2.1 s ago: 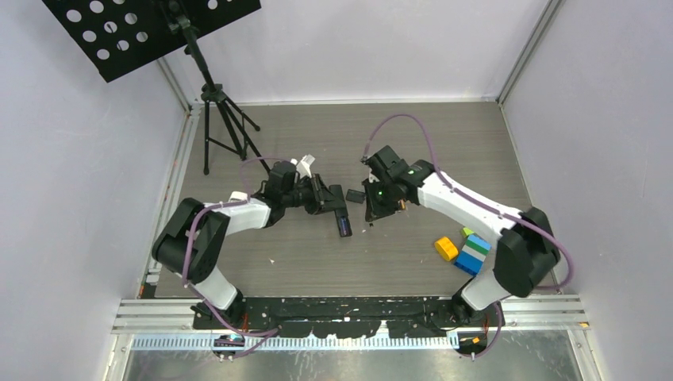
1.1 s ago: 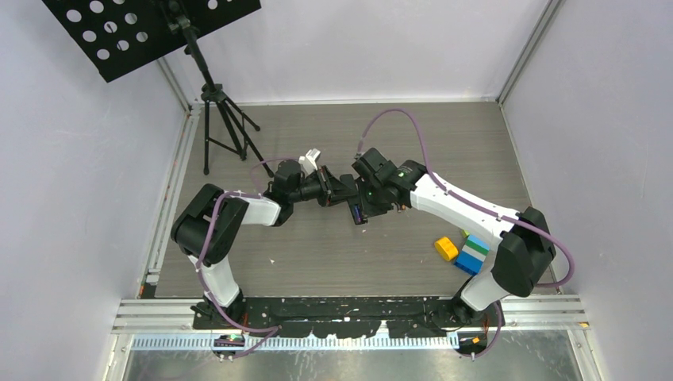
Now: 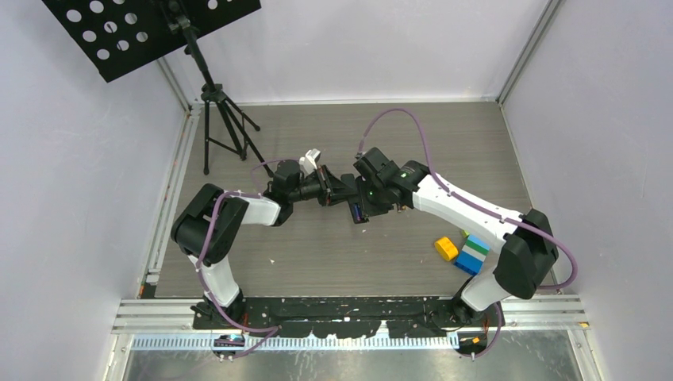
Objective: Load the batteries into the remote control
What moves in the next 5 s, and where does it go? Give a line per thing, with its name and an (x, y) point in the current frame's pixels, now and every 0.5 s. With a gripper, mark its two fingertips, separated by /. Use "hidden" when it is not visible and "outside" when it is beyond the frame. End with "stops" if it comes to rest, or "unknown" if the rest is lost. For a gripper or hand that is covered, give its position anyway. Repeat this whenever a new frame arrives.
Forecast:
black remote control: (354, 198) (354, 198) (354, 198) (356, 190) (356, 174) (355, 164) (355, 162) (355, 161) (355, 162) (356, 168) (352, 178)
robot's left gripper: (357, 194)/(358, 192) (357, 193)/(358, 191) (357, 193)/(358, 191) (358, 191)/(358, 189) (359, 165)/(359, 163) (358, 158)/(357, 155) (359, 157)/(359, 154) (361, 156)/(360, 154) (361, 157)/(360, 154) (363, 161)/(363, 159) (356, 171)/(357, 170)
robot's right gripper: (362, 215)/(366, 214) (362, 215)/(367, 214) (359, 213)/(365, 212) (357, 205)/(374, 205) (367, 182)/(384, 191) (364, 171)/(373, 183) (370, 166)/(372, 174) (371, 166)/(372, 172) (370, 167)/(371, 171) (368, 171)/(374, 183) (370, 173)/(381, 181)

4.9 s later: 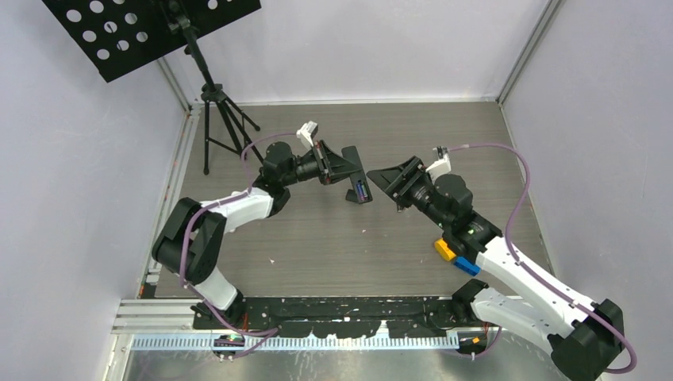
black remote control: (356, 175) (335, 201) (327, 215) (326, 215) (324, 216) (324, 216) (324, 216) (324, 216) (324, 216) (326, 219) (328, 222)
black battery cover: (355, 196) (355, 196) (355, 196) (355, 196) (355, 196) (356, 197) (357, 198) (362, 203) (355, 205) (346, 201) (340, 184)
robot's left gripper: (360, 168)/(360, 167) (332, 194)/(334, 193) (324, 208)/(326, 206) (318, 211)/(327, 198) (295, 223)/(313, 206) (274, 219)/(295, 204) (281, 210)/(303, 198) (286, 202)/(307, 193) (303, 196)/(315, 192) (306, 207)/(314, 203) (297, 210)/(315, 201)
robot's right gripper: (369, 173)/(379, 182) (361, 186)/(376, 191) (359, 204)/(368, 206) (359, 202)/(369, 205) (345, 190)/(355, 192) (341, 194)/(349, 195) (348, 194)/(355, 195) (354, 196)/(354, 196) (348, 199)/(348, 199) (342, 199)/(342, 199) (338, 181)/(338, 181)

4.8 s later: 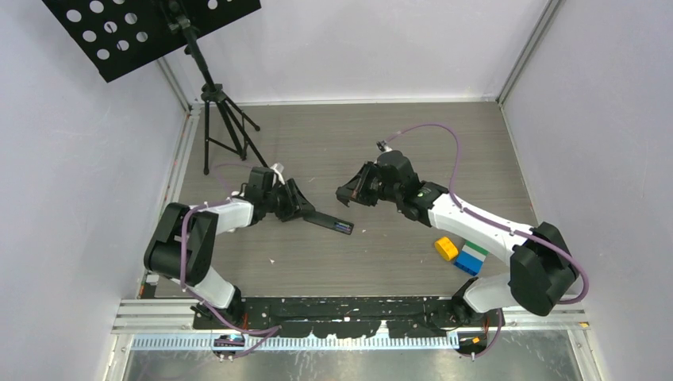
black battery cover: (344, 196) (337, 173) (335, 154) (333, 142) (333, 138) (338, 145) (342, 163) (345, 183) (348, 204) (347, 214) (344, 220)
robot's left gripper: (304, 213)/(314, 208) (299, 182)/(318, 172) (326, 162)/(322, 135) (334, 153)/(323, 130) (328, 140)/(327, 138) (331, 144)/(331, 143) (334, 155)/(334, 154) (334, 159)/(334, 159) (303, 195)/(322, 183) (294, 222)/(311, 215) (293, 224)/(308, 219)
robot's right gripper: (339, 192)/(339, 192) (336, 168)/(336, 168) (341, 145)/(341, 145) (339, 137)/(339, 137) (340, 133)/(340, 133) (348, 147)/(343, 158) (346, 162)/(348, 169) (347, 164)/(347, 164) (354, 194)/(354, 194) (349, 225)/(349, 225) (346, 220)/(346, 221)

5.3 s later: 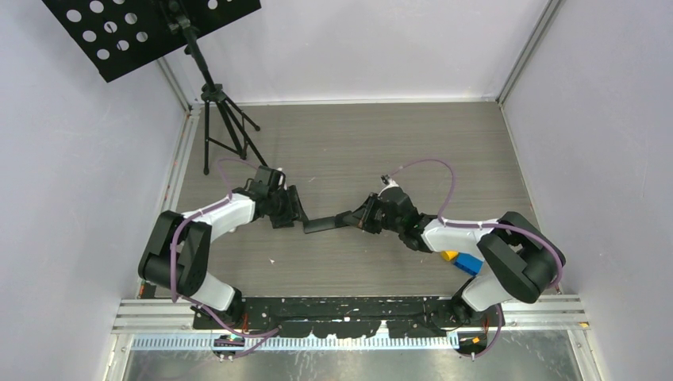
robot's right gripper: (347, 219)/(347, 219) (348, 219)/(349, 219) (346, 220)/(346, 220) (344, 222)/(345, 222) (348, 218)/(348, 218) (348, 221)/(348, 221) (346, 221)/(353, 224) (352, 222)/(363, 226) (353, 220)/(358, 221) (352, 219)/(354, 220) (347, 215)/(355, 216)

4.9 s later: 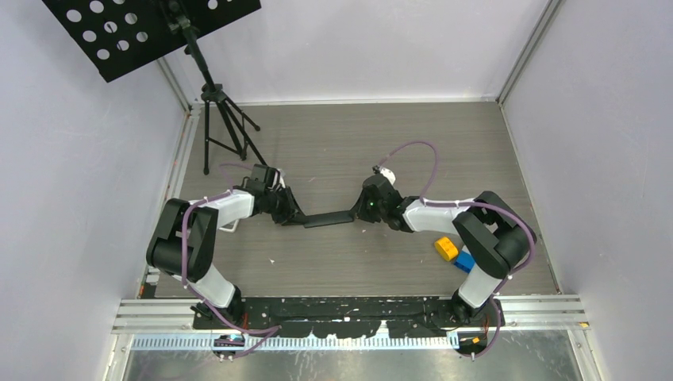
black remote control: (329, 219) (328, 219) (328, 219) (330, 213) (353, 182) (371, 165) stops
black battery cover: (345, 217) (344, 219) hidden (343, 222) (360, 196) (372, 177) stops
white remote control: (233, 212) (233, 212) (233, 212) (233, 212) (233, 212) (234, 212) (234, 213) (249, 215) (273, 213) (308, 178) (334, 155)
robot's left gripper: (305, 222)/(308, 220) (282, 206)/(301, 196) (253, 203)/(277, 188) (242, 204)/(263, 185) (240, 199)/(261, 181) (226, 201)/(248, 184) (223, 212)/(247, 196) (241, 217)/(262, 207) (269, 219)/(285, 211) (316, 177)/(320, 161) (344, 164)/(340, 148)
robot's right gripper: (350, 213)/(352, 214) (334, 215)/(357, 211) (330, 229)/(347, 210) (328, 220)/(338, 207) (349, 185)/(360, 181) (360, 166)/(383, 162) (356, 163)/(383, 160) (357, 173)/(383, 173) (358, 181)/(383, 183) (346, 167)/(359, 176) (348, 145)/(345, 150)

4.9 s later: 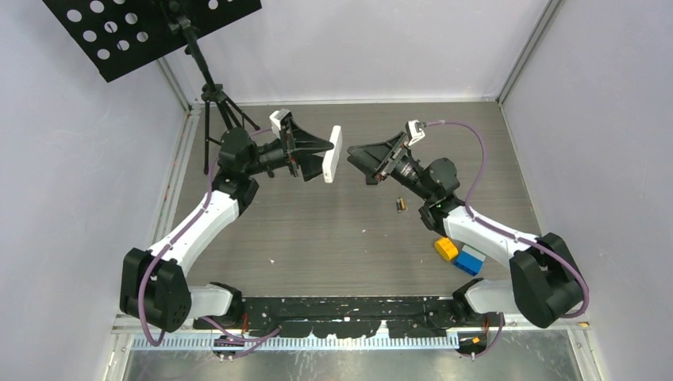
white remote control: (332, 154) (340, 157) (341, 156) (340, 160) (342, 156) (349, 150) (347, 160) (342, 197) (332, 217) (325, 227) (317, 224)
robot's left gripper: (337, 163)/(334, 146) (350, 166)/(345, 149) (348, 164)/(340, 148) (348, 156)/(337, 137) (344, 163)/(340, 147) (341, 172)/(343, 161) (342, 171)/(342, 169) (336, 208)/(338, 206) (323, 227)/(327, 225) (318, 234)/(322, 232) (310, 230)/(313, 229)
robot's right gripper: (348, 149)/(348, 157) (350, 142)/(339, 141) (354, 138)/(350, 137) (356, 135)/(353, 135) (356, 135)/(356, 137) (368, 132)/(369, 135) (365, 143)/(365, 145) (361, 189)/(363, 193) (363, 201)/(371, 212) (332, 213)/(345, 221) (332, 222)/(338, 227)

